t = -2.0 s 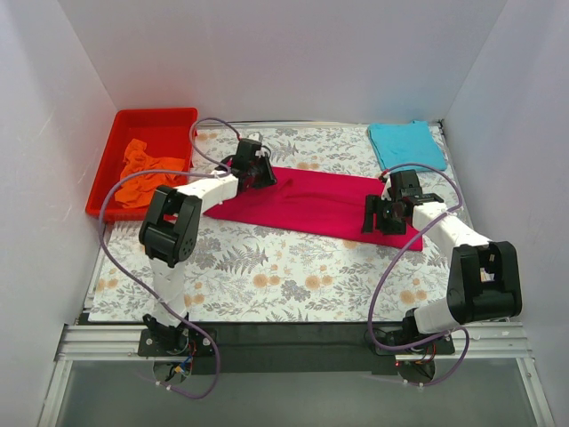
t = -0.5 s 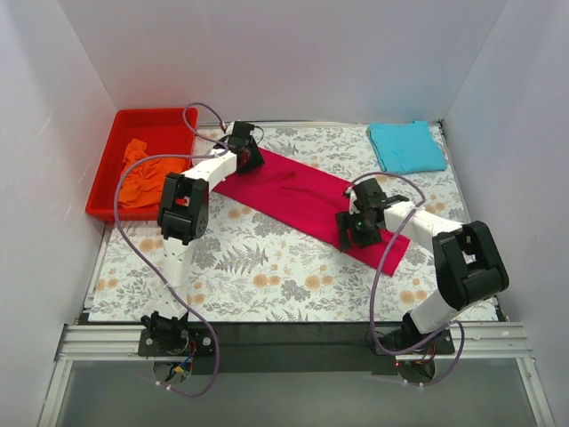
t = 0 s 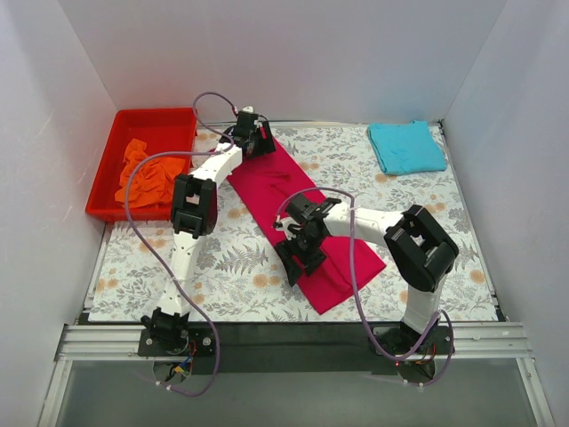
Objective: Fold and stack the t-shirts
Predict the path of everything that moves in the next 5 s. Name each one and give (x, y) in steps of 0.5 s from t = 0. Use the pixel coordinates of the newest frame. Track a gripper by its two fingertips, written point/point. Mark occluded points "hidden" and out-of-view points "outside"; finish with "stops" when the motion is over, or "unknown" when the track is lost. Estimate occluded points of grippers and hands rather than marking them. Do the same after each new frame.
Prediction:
magenta t-shirt: (302, 222) (302, 222) (297, 218) (293, 213) (289, 209) (289, 209) (289, 209) (289, 209) (289, 209) (293, 218) (293, 217)
robot's left gripper: (253, 156)/(273, 150) (245, 160)/(266, 150) (255, 181)/(273, 173) (257, 166)/(276, 161) (251, 173)/(274, 166) (253, 257)/(278, 248) (265, 290)/(289, 281) (281, 294)/(300, 287) (289, 295)/(301, 292) (287, 297)/(291, 296) (272, 319)/(275, 318)
robot's right gripper: (291, 285)/(305, 276) (314, 267)/(332, 256) (330, 277)/(349, 267) (320, 284)/(336, 274) (315, 269)/(334, 260) (353, 260)/(370, 259) (353, 264)/(367, 263) (350, 260)/(361, 259) (349, 260)/(360, 259) (357, 267)/(359, 267) (359, 296)/(361, 296)

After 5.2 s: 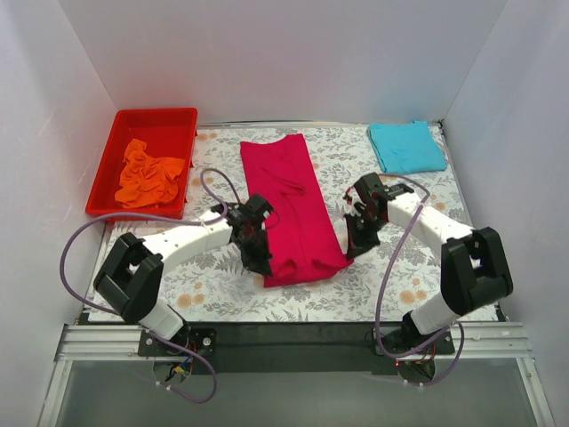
magenta t-shirt: (292, 212) (288, 201) (286, 196) stops
robot's left gripper: (269, 277)/(273, 276) (257, 234)/(261, 233) (254, 215)/(257, 214) (254, 208)/(258, 207) (252, 211)/(258, 210) (244, 209)/(268, 204) (269, 237)/(279, 236) (271, 241)/(281, 240) (269, 242)/(280, 240) (251, 213)/(271, 208) (243, 205)/(259, 201)
robot's right gripper: (347, 259)/(349, 259) (330, 215)/(332, 215) (325, 201)/(327, 201) (326, 199)/(327, 199) (324, 201)/(326, 201) (320, 194)/(331, 193) (293, 208)/(300, 207) (290, 209)/(297, 209) (306, 178)/(314, 179) (320, 183)/(330, 183) (317, 195)/(326, 197)

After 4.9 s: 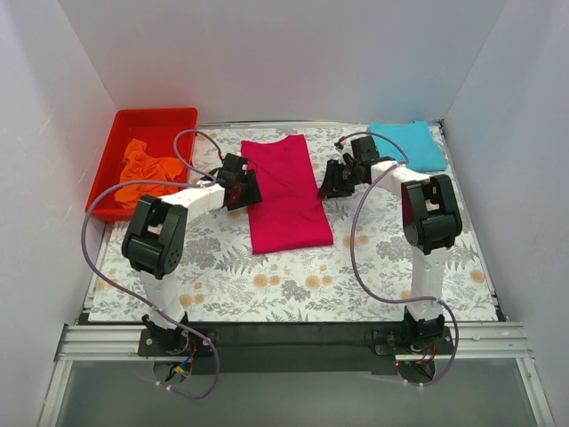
robot's left gripper: (243, 205)/(259, 200) (247, 204)/(257, 202) (246, 204)/(253, 202) (243, 203)/(253, 200) (246, 189)/(257, 185) (247, 195)/(255, 191) (252, 207)/(264, 201) (252, 238)/(261, 233) (266, 240)/(274, 237) (268, 255)/(273, 253) (263, 246)/(268, 243)
robot's right gripper: (318, 195)/(327, 196) (315, 187)/(316, 187) (311, 192)/(314, 192) (313, 181)/(320, 181) (306, 181)/(312, 182) (309, 190)/(314, 192) (306, 196)/(311, 197) (314, 217)/(318, 219) (291, 231)/(294, 231) (291, 245)/(293, 246) (316, 232)/(318, 232)

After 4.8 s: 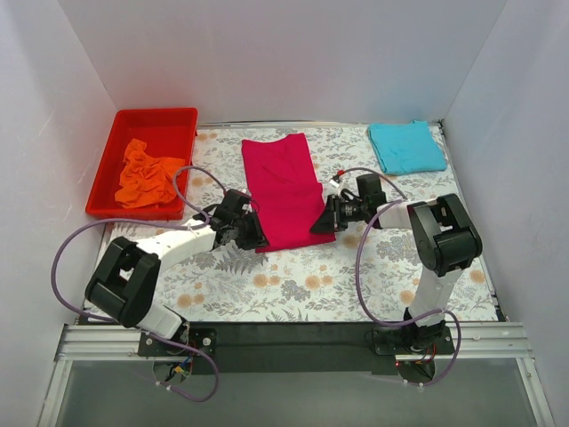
magenta t-shirt: (284, 194) (284, 194) (284, 194) (284, 194) (284, 194) (284, 195) (288, 229) (288, 239) (283, 226) (282, 219) (280, 213)
robot's left gripper: (264, 245)/(270, 243) (253, 248)/(262, 244) (240, 250)/(261, 241) (249, 248)/(268, 242) (249, 251)/(267, 248) (259, 252)/(263, 252) (256, 291)/(260, 290) (256, 294)/(260, 293) (243, 231)/(246, 230) (243, 211)/(246, 210) (239, 201)/(242, 199)
robot's right gripper: (309, 230)/(311, 230) (322, 234)/(326, 236) (321, 228)/(337, 227) (324, 236)/(339, 233) (324, 238)/(337, 234) (324, 239)/(326, 238) (336, 278)/(338, 278) (337, 275)/(339, 274) (316, 211)/(318, 211) (313, 192)/(314, 191) (306, 182)/(308, 182)

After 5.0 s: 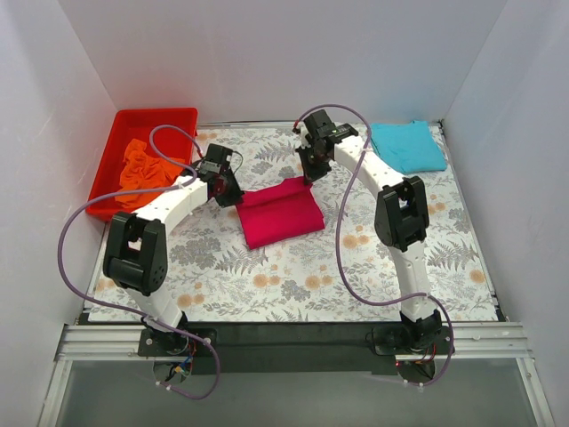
magenta t-shirt: (280, 213) (280, 213) (280, 212) (279, 209) (278, 206) (277, 204) stops
robot's left gripper: (238, 202)/(241, 200) (239, 204)/(242, 203) (240, 204)/(244, 202) (227, 201)/(246, 194) (245, 212)/(251, 211) (242, 191)/(252, 188) (239, 185)/(254, 179) (240, 183)/(253, 177) (237, 197)/(252, 188) (243, 233)/(249, 228) (235, 228)/(251, 221)
robot's right gripper: (305, 183)/(307, 182) (305, 185)/(307, 185) (305, 187)/(308, 186) (308, 184)/(317, 182) (297, 196)/(304, 194) (299, 173)/(306, 173) (290, 170)/(296, 171) (299, 173)/(304, 177) (304, 183)/(309, 187) (296, 221)/(301, 224) (314, 207)/(321, 208)

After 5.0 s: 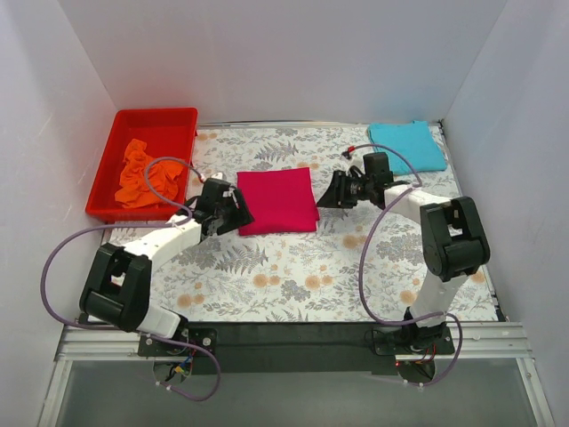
magenta t-shirt: (276, 202) (276, 202) (276, 202) (276, 202) (280, 205) (281, 205) (283, 207) (300, 198) (337, 173) (365, 154) (377, 146)
robot's left gripper: (236, 226)/(254, 219) (285, 219)/(307, 227) (302, 225)/(317, 234) (307, 225)/(310, 227) (310, 227)/(313, 228) (311, 226)/(314, 228) (316, 227)/(319, 228) (291, 206)/(317, 208) (232, 230)/(259, 222) (229, 241)/(256, 233) (229, 246)/(256, 239)
robot's right gripper: (316, 204)/(324, 205) (349, 199)/(373, 199) (352, 213)/(382, 215) (335, 211)/(358, 217) (313, 203)/(330, 215) (301, 205)/(314, 216) (301, 211)/(305, 215) (320, 194)/(322, 194) (366, 156)/(368, 155) (386, 145)/(389, 144) (404, 141)/(406, 140)

